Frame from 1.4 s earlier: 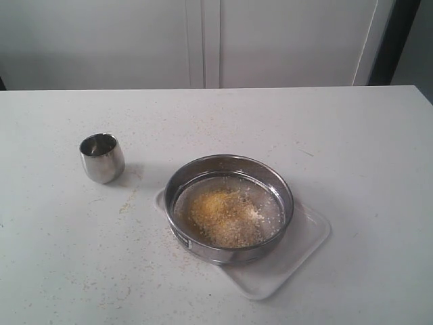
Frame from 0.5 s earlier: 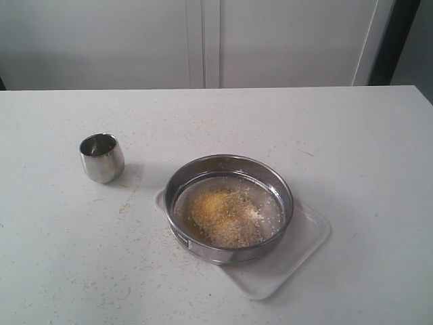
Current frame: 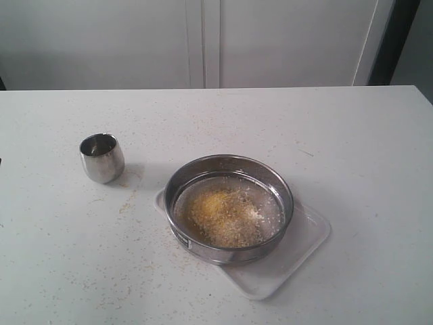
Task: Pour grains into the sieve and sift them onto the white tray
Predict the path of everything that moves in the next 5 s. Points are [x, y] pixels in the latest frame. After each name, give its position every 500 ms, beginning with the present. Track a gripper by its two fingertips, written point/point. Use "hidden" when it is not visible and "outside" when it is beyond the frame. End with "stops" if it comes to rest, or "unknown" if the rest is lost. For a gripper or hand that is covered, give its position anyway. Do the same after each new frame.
robot's right gripper: outside outside outside outside outside [367, 142]/[367, 142] [327, 171]/[327, 171] [300, 173]/[304, 171] [264, 177]/[296, 164] [256, 183]/[286, 171] [255, 190]/[280, 179]

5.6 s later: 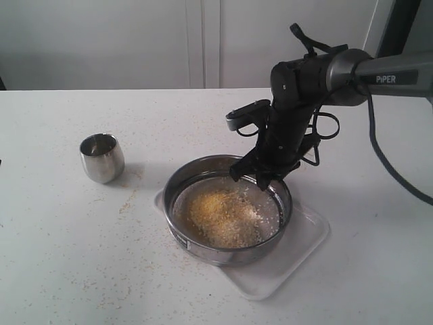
round metal sieve: [227, 209] [213, 203] [221, 197] [231, 189] [232, 189] [235, 187] [243, 185] [239, 186] [233, 188] [233, 177] [234, 183]
white rectangular tray: [242, 226] [230, 223] stops
robot's right gripper: [259, 188]/[272, 183] [261, 185]/[264, 184] [258, 176]/[260, 175] [274, 170]/[276, 169] [273, 162]/[275, 161] [280, 162]/[282, 161] [284, 162]/[287, 161] [279, 163]/[281, 162] [273, 163]/[275, 162] [276, 163]/[278, 162] [283, 163]/[285, 163]

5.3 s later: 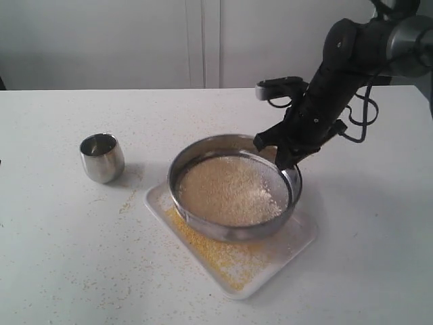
round metal sieve: [235, 187] [229, 183] [220, 179] [226, 179] [237, 182] [237, 173] [233, 176] [233, 188] [234, 195] [231, 194] [230, 189]
robot's right gripper: [279, 165]/[281, 165] [268, 156]/[270, 155] [259, 152]/[261, 151] [261, 156]/[263, 155] [283, 161]/[285, 160] [273, 169]/[275, 168] [269, 156]/[271, 156] [279, 155]/[281, 154] [277, 162]/[279, 161] [268, 157]/[270, 156] [265, 153]/[267, 152]

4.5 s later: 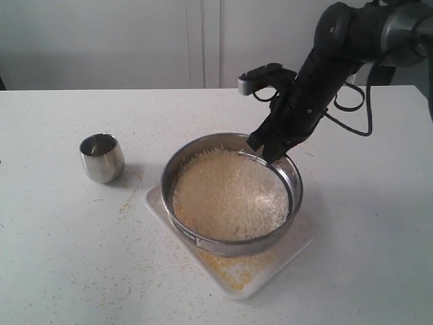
round metal sieve: [231, 194] [230, 189] [230, 184] [227, 178] [220, 194] [223, 205] [226, 199] [227, 171] [232, 198] [227, 190] [224, 186]
robot's right gripper: [268, 157]/[270, 156] [265, 153]/[267, 152] [272, 154]/[275, 154] [269, 167]/[271, 166] [257, 156]/[258, 155] [261, 150]/[263, 150] [269, 165]/[271, 164] [269, 153]/[271, 153] [274, 166]/[276, 165] [264, 161]/[266, 160] [254, 161]/[257, 161]

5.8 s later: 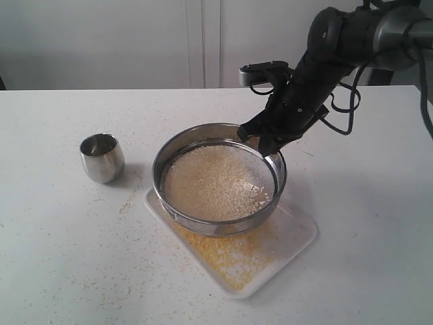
round metal sieve: [219, 179] [219, 185] [219, 191] [218, 194] stops
robot's right gripper: [262, 152]/[265, 151] [262, 167]/[264, 167] [261, 167]/[263, 166] [261, 172]/[263, 171] [256, 177]/[266, 175] [251, 182]/[272, 177] [245, 152]/[273, 145] [260, 140]/[277, 135] [266, 143]/[276, 140] [245, 159]/[267, 150] [253, 163]/[260, 159]

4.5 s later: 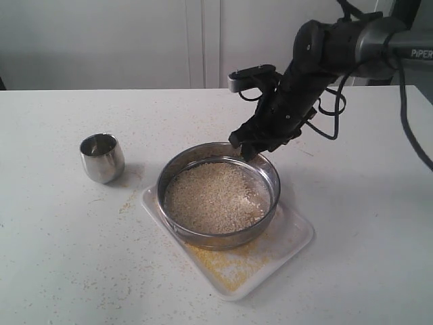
round metal sieve: [218, 196] [218, 196] [216, 193] [214, 189] [216, 177] [260, 153] [295, 136] [306, 139] [303, 146] stops
robot's right gripper: [244, 158]/[267, 149] [252, 164]/[261, 160] [255, 161]/[258, 159] [264, 151]/[266, 150] [254, 148]/[256, 147] [274, 140]/[276, 139] [356, 116]/[359, 116] [353, 129]/[356, 129] [349, 138]/[352, 138] [342, 138]/[361, 141] [361, 120]/[373, 120]

